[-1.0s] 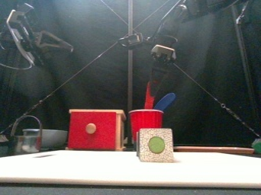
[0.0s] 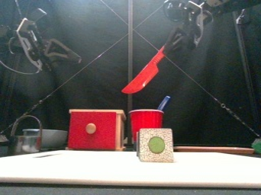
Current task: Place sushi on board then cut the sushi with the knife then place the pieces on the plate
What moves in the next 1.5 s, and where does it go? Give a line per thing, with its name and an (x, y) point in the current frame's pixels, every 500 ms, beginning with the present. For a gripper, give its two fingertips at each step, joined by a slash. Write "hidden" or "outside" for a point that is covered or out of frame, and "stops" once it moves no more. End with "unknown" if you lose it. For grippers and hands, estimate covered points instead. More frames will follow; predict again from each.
red plastic knife: (145, 74) (138, 71) (134, 65) (134, 66)
robot's left gripper: (72, 58)/(71, 55) (90, 70)/(89, 59) (107, 78)/(108, 69) (109, 73)/(109, 65)
robot's right gripper: (166, 48)/(166, 49) (164, 47)/(164, 49) (162, 41)/(162, 44) (162, 42)/(162, 45)

